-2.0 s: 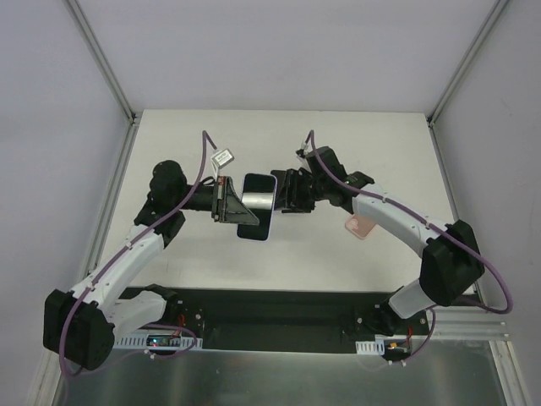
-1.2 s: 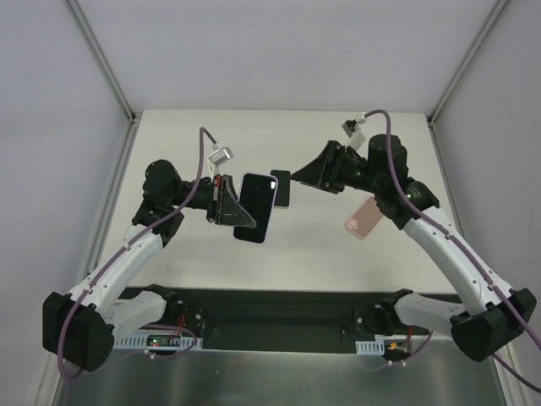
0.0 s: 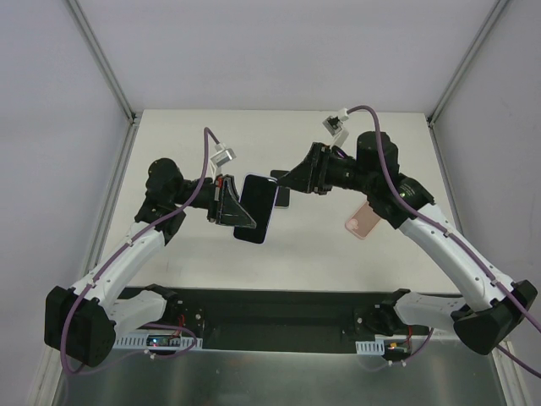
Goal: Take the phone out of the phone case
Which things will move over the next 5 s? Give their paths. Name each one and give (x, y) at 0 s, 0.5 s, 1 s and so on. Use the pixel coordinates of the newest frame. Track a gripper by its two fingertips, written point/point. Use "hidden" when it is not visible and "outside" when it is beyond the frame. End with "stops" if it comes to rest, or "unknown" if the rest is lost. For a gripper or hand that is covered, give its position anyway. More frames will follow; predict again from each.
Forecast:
black phone: (255, 209) (255, 208) (252, 211) (247, 221) (251, 217) (264, 217) (275, 229) (294, 247) (289, 251) (286, 253) (284, 253)
lavender phone case: (256, 209) (255, 208) (253, 211) (247, 221) (252, 217) (265, 217) (277, 230) (296, 247) (292, 252) (288, 254) (286, 254)
robot's left gripper: (257, 222)/(256, 223) (257, 222)/(256, 222) (256, 222)/(255, 223) (252, 232)/(251, 233) (257, 228)/(256, 228) (268, 215)/(268, 215) (259, 215)/(271, 209) (254, 218)/(269, 210) (253, 220)/(268, 212) (253, 224)/(269, 215) (261, 238)/(277, 227)
robot's right gripper: (279, 181)/(287, 181) (278, 181)/(288, 181) (265, 185)/(273, 185) (251, 207)/(257, 205) (254, 201)/(255, 201) (277, 204)/(279, 204) (296, 226)/(298, 226) (296, 233)/(299, 233) (294, 238)/(296, 238) (287, 240)/(290, 240) (286, 241)/(288, 241)

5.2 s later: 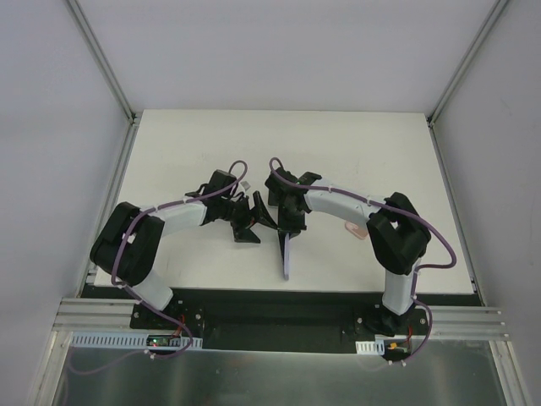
black phone: (283, 253) (280, 255) (280, 255) (279, 256) (280, 257) (284, 258) (288, 258) (290, 259) (291, 259) (294, 260) (286, 248)
lavender phone case: (286, 254) (282, 255) (282, 255) (282, 256) (282, 258) (287, 260) (293, 261) (297, 262) (298, 262) (300, 262) (302, 249)
robot's left gripper: (262, 240)/(278, 227) (264, 241)/(277, 229) (271, 235)/(275, 231) (270, 237)/(273, 235) (270, 240)/(273, 239) (271, 243)/(274, 242) (273, 243)/(276, 243) (277, 247)/(279, 246) (279, 251)/(283, 249) (283, 255)/(287, 253) (279, 234)/(282, 232)
robot's right gripper: (285, 241)/(287, 241) (280, 242)/(283, 242) (281, 240)/(284, 240) (282, 239)/(284, 238) (282, 240)/(285, 240) (285, 242)/(288, 242) (289, 241)/(292, 241) (292, 243)/(294, 243) (294, 244)/(297, 244) (296, 245)/(299, 244) (292, 226)/(295, 227)

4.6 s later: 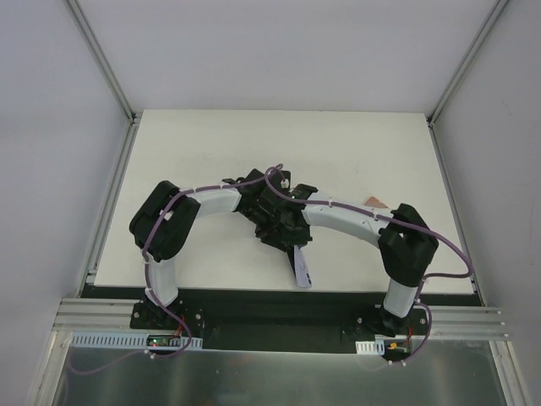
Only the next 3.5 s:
black phone: (294, 260) (283, 245) (268, 239) (242, 208) (217, 187) (211, 161) (224, 161) (228, 163)
lavender phone case: (301, 262) (303, 245) (312, 228) (318, 211) (331, 204) stops
robot's left gripper: (283, 254)/(286, 252) (271, 236)/(274, 235) (254, 245)/(258, 244) (232, 197)/(234, 197) (209, 171)/(211, 170) (201, 152)/(203, 151) (209, 164)/(222, 149) (203, 164)/(219, 149)
robot's right gripper: (297, 244)/(299, 243) (305, 226)/(308, 226) (322, 206)/(325, 207) (328, 198)/(331, 199) (331, 177)/(346, 184) (344, 195)/(363, 203) (341, 231)/(363, 238) (329, 234)/(354, 238)

